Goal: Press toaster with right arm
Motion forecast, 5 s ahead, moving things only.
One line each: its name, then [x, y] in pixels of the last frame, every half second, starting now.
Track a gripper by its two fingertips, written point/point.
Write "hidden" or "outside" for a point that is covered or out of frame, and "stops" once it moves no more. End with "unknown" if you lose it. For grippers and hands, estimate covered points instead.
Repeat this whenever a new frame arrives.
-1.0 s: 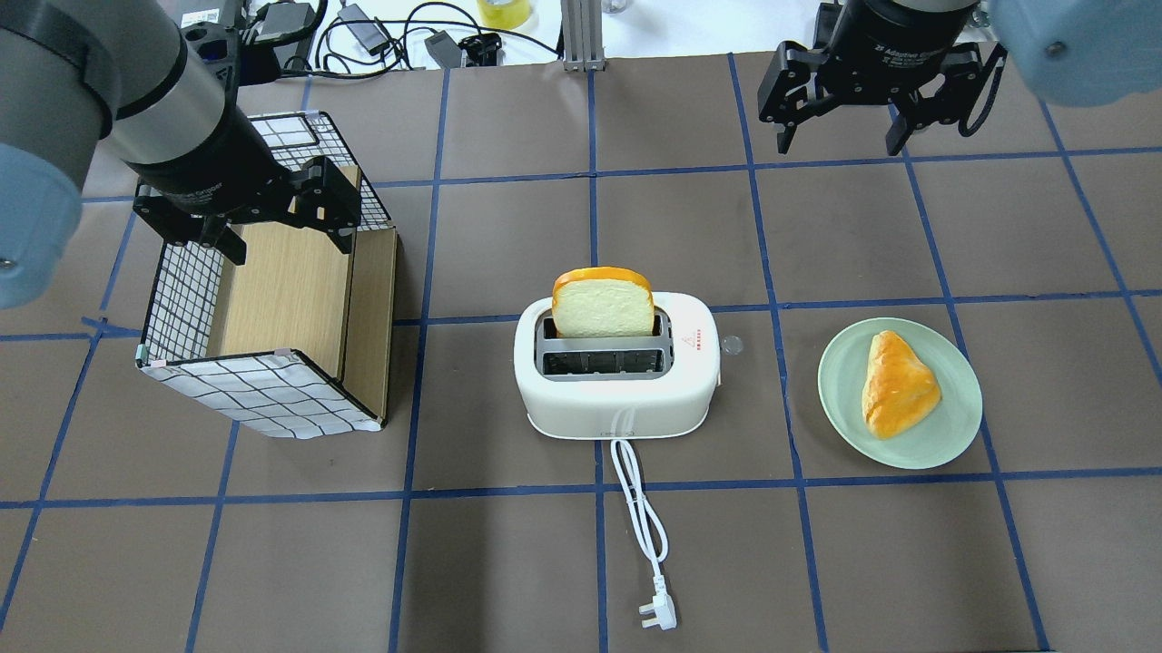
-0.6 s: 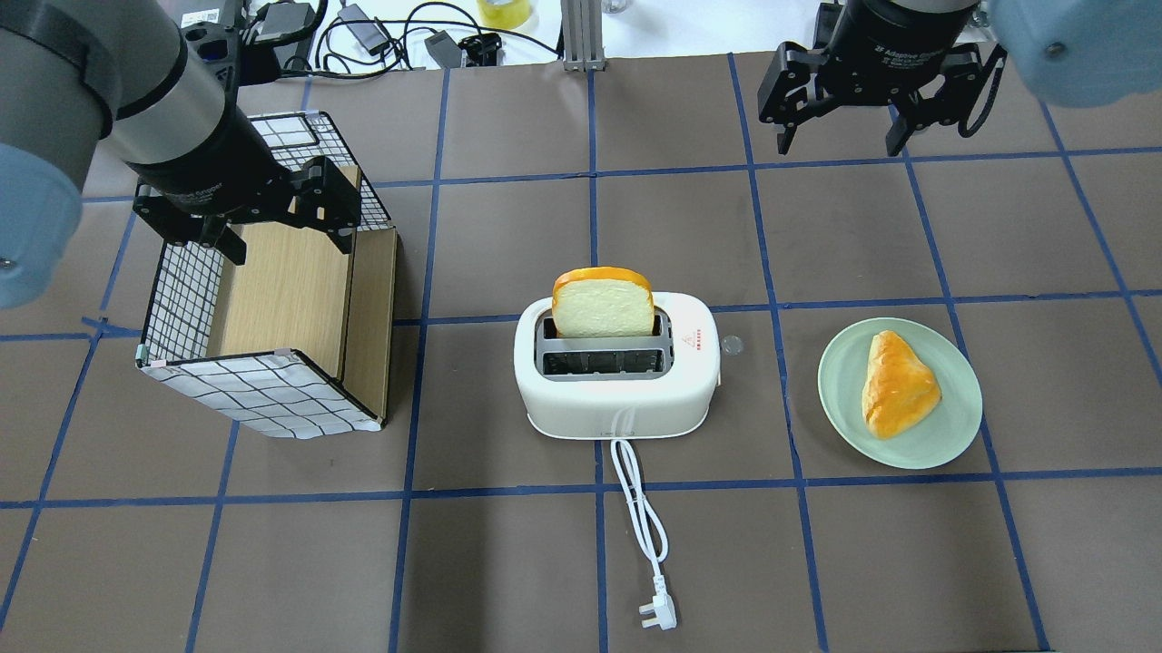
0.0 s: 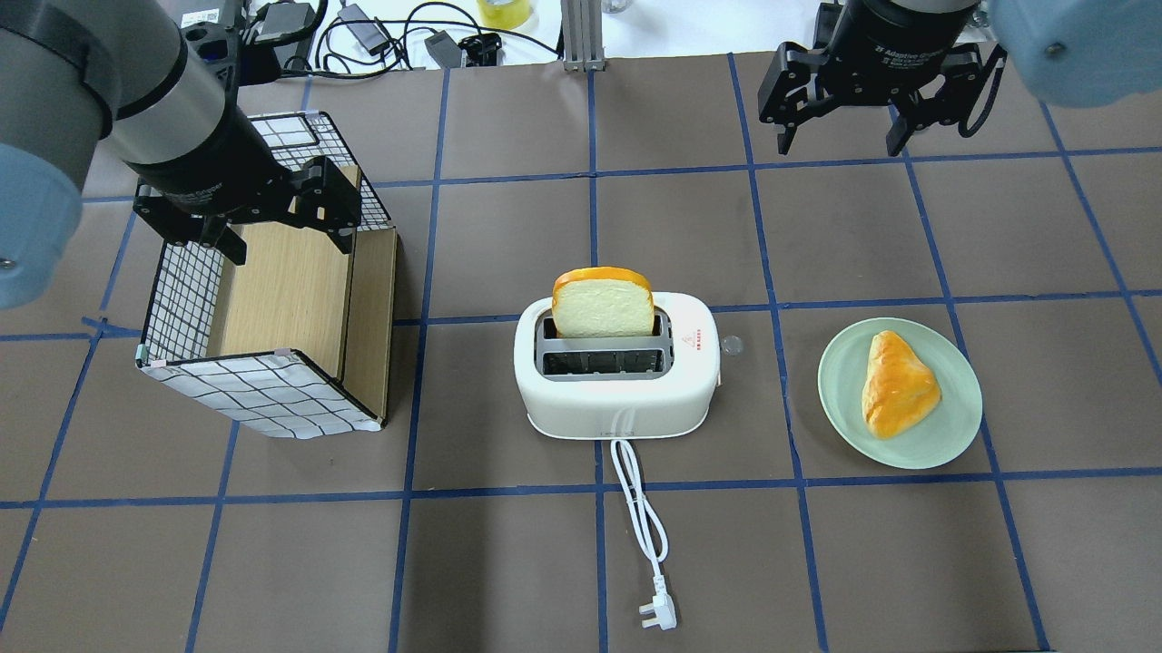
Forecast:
robot's right gripper: [787, 148]/[886, 151] [787, 149]/[887, 151] [811, 158]/[847, 159] [826, 168]/[826, 168] [782, 209]/[782, 209] [754, 246]/[754, 247] [753, 281]/[753, 281] [743, 319]/[743, 319] [737, 336]/[737, 336] [733, 345]/[733, 345] [730, 349]/[731, 349]

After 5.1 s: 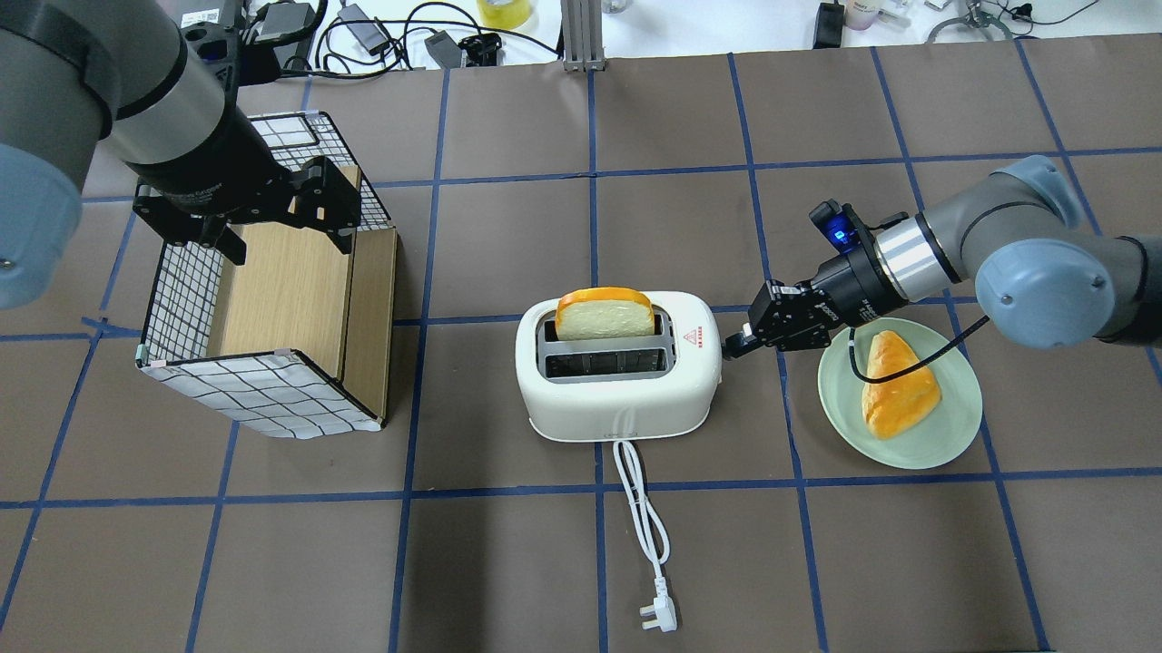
robot's right gripper: [730, 349]/[730, 349] [729, 353]/[729, 353] [728, 359]/[728, 359] [728, 361]/[728, 361] [728, 360]/[728, 360] [735, 351]/[735, 351] [753, 322]/[753, 322] [797, 262]/[797, 262] [840, 193]/[841, 193] [816, 176]/[817, 176] [807, 155]/[810, 155]

